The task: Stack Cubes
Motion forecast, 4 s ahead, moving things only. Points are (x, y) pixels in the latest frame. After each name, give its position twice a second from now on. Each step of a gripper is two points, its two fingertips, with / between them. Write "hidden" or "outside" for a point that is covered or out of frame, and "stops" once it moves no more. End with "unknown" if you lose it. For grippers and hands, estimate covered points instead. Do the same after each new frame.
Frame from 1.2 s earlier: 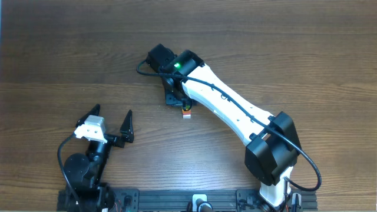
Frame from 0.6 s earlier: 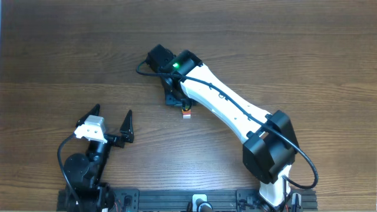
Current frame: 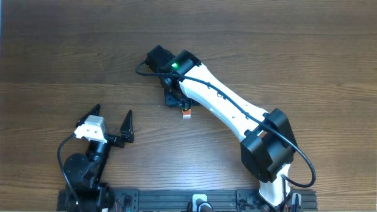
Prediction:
robot's right gripper: (177, 102)/(192, 100) (170, 101)/(199, 99) (219, 64)/(252, 67) (250, 91)/(282, 97) (257, 96)/(288, 100) (260, 102)/(292, 104) (259, 106)/(291, 106) stops

